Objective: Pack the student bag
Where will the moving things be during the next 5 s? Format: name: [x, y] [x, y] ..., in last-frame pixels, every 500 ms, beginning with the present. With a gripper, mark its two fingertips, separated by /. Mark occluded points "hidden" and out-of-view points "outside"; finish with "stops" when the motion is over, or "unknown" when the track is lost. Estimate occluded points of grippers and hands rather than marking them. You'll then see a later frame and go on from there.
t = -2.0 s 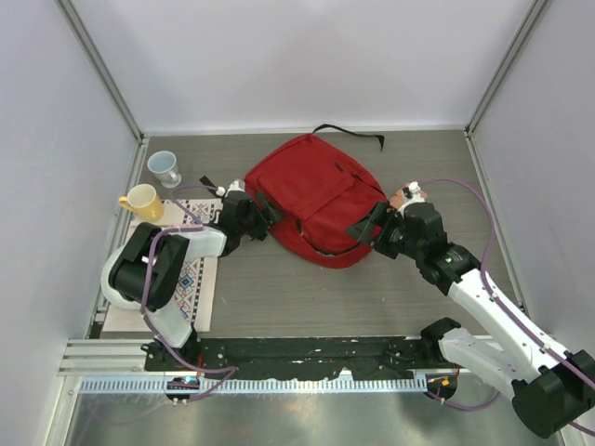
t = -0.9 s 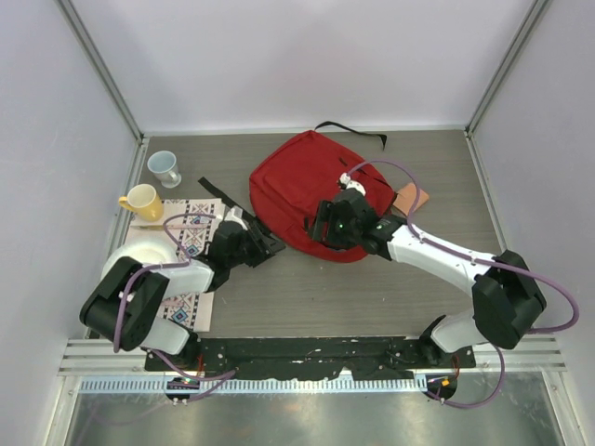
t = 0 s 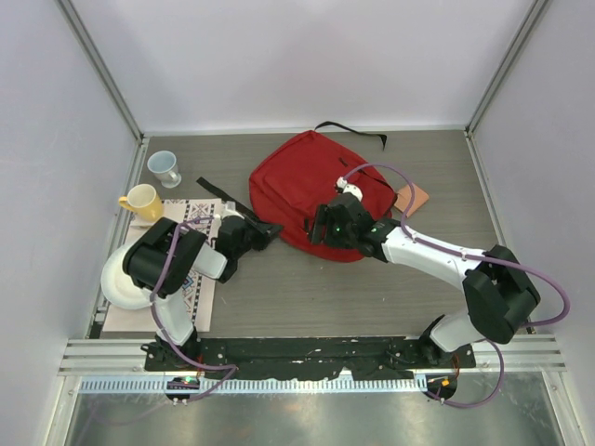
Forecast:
red backpack: [318, 196] [315, 208] [313, 213] [313, 214] [314, 214] [321, 219] [321, 219] [319, 219] [314, 218] stops
robot's left gripper: [281, 227]/[281, 226] [280, 241]/[280, 241] [283, 249]/[283, 249] [285, 250]/[285, 250] [286, 251]/[286, 250] [291, 253]/[291, 253] [292, 254]/[292, 254] [288, 250]/[288, 250] [278, 247]/[278, 247] [275, 260]/[287, 249] [279, 251]/[292, 240]
robot's right gripper: [309, 237]/[330, 240] [307, 234]/[323, 237] [300, 244]/[313, 245] [310, 243]/[313, 243] [315, 241]/[315, 241] [324, 246]/[324, 246] [324, 247]/[324, 247] [331, 251]/[331, 251] [334, 257]/[335, 257] [331, 261]/[337, 261] [342, 291]/[345, 291]

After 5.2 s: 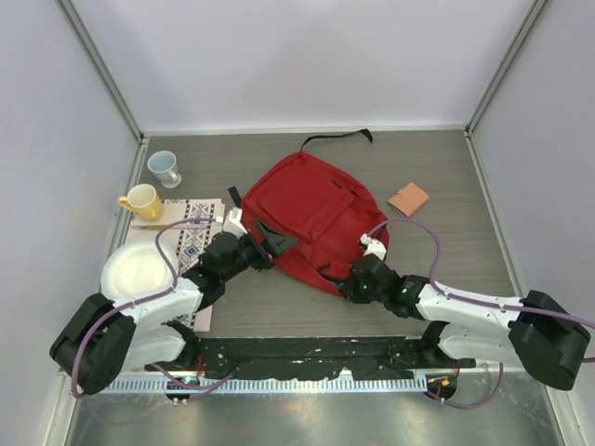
red backpack: [314, 221] [314, 221] [323, 217] [326, 217] [326, 217] [326, 217] [326, 217] [326, 217] [325, 217] [319, 216] [317, 216]
robot's left gripper: [282, 252]/[296, 240] [287, 264]/[303, 249] [302, 253]/[309, 246] [306, 251]/[306, 251] [304, 251]/[304, 251] [304, 252]/[304, 252] [304, 252]/[304, 252] [303, 252]/[303, 252] [296, 250]/[296, 250] [286, 243]/[286, 243] [266, 234]/[279, 225]
robot's right gripper: [342, 291]/[344, 291] [341, 291]/[344, 291] [341, 291]/[344, 291] [337, 289]/[349, 289] [319, 268]/[333, 269] [321, 272]/[327, 272] [323, 274]/[326, 274] [326, 268]/[326, 268] [324, 277]/[325, 277] [331, 285]/[331, 285] [334, 285]/[334, 285]

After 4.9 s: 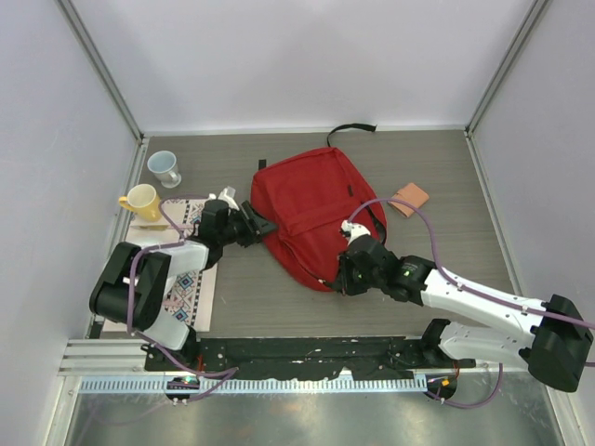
red backpack: [317, 216] [316, 216] [315, 216] [313, 216] [309, 217] [305, 219] stops
robot's left gripper: [268, 233]/[277, 226] [273, 251]/[292, 239] [283, 275]/[304, 261] [299, 266]/[300, 266] [271, 256]/[271, 256] [261, 254]/[261, 254] [246, 248]/[267, 236] [275, 231]/[301, 240] [306, 255]/[329, 278] [315, 267]/[333, 288] [316, 277]/[316, 278]
robot's right gripper: [334, 286]/[335, 286] [327, 276]/[327, 276] [326, 275]/[326, 275] [328, 278]/[328, 278] [336, 276]/[336, 276] [355, 267]/[355, 267] [357, 265]/[357, 265] stops

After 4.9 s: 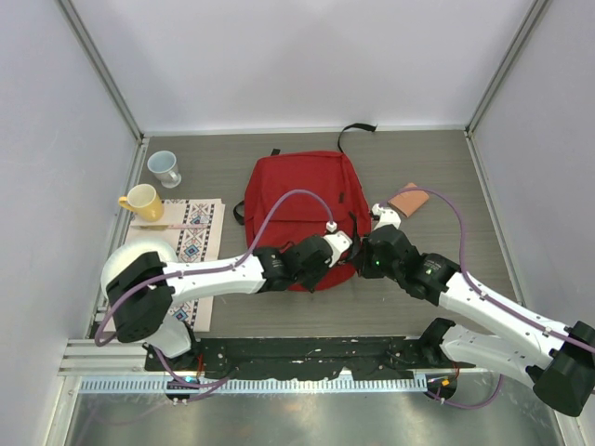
red backpack: [305, 220] [305, 222] [305, 223] [306, 224] [305, 228] [304, 231] [305, 233] [305, 234] [313, 243] stops
robot's left gripper: [319, 276]/[319, 276] [312, 282]/[312, 282] [299, 275]/[321, 296] [335, 255]/[359, 278] [336, 281]/[336, 281] [334, 287]/[334, 287] [329, 291]/[329, 291] [330, 291]/[330, 291] [336, 298]/[354, 318] [315, 260]/[342, 276] [316, 223]/[346, 227]
robot's right gripper: [355, 262]/[355, 262] [367, 249]/[367, 249] [366, 241]/[366, 241] [367, 250]/[367, 250] [368, 252]/[368, 252] [365, 239]/[365, 239] [369, 230]/[369, 230] [366, 229]/[367, 229] [369, 228]/[382, 233] [366, 228]/[382, 236] [371, 236]/[387, 246]

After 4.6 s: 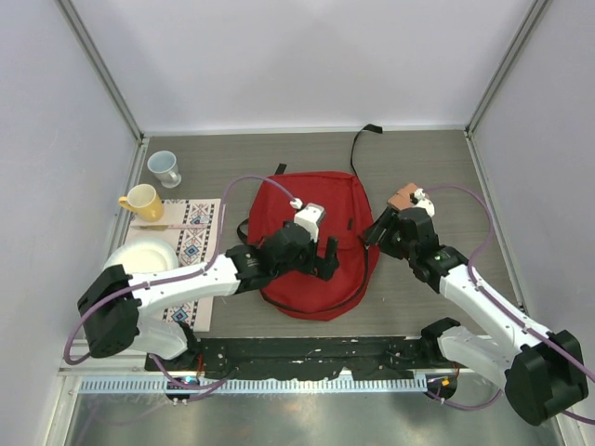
robot's left gripper: [310, 251]/[339, 264] [325, 214]/[356, 218] [335, 218]/[363, 223] [338, 222]/[361, 230] [339, 221]/[350, 225] [344, 226]/[344, 226] [342, 220]/[342, 220] [342, 220]/[342, 220] [343, 220]/[343, 220] [342, 221]/[342, 221] [338, 222]/[338, 222]
robot's right gripper: [365, 232]/[382, 241] [379, 233]/[394, 244] [409, 234]/[423, 247] [409, 237]/[423, 249] [409, 237]/[424, 249] [408, 237]/[423, 249] [372, 242]/[385, 250] [348, 239]/[360, 247] [348, 234]/[360, 242] [351, 235]/[354, 237] [354, 236]/[355, 236]

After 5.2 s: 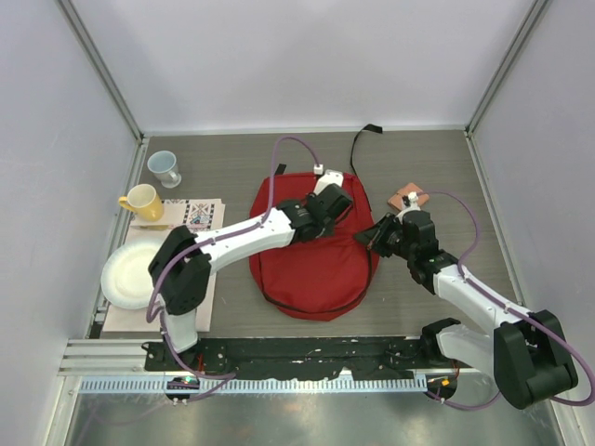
robot's left gripper: [322, 223]/[322, 223] [272, 223]/[272, 223] [264, 233]/[272, 233] [246, 241]/[274, 238] [237, 233]/[270, 228] [239, 233]/[272, 228] [242, 234]/[275, 230] stops
robot's right gripper: [357, 236]/[357, 236] [357, 238]/[357, 238] [358, 238]/[358, 238] [359, 237]/[361, 238] [361, 219]/[376, 226] [327, 216]/[344, 219] [322, 232]/[339, 231] [380, 193]/[407, 204] [425, 201]/[442, 224] [417, 205]/[431, 226] [413, 192]/[426, 211]

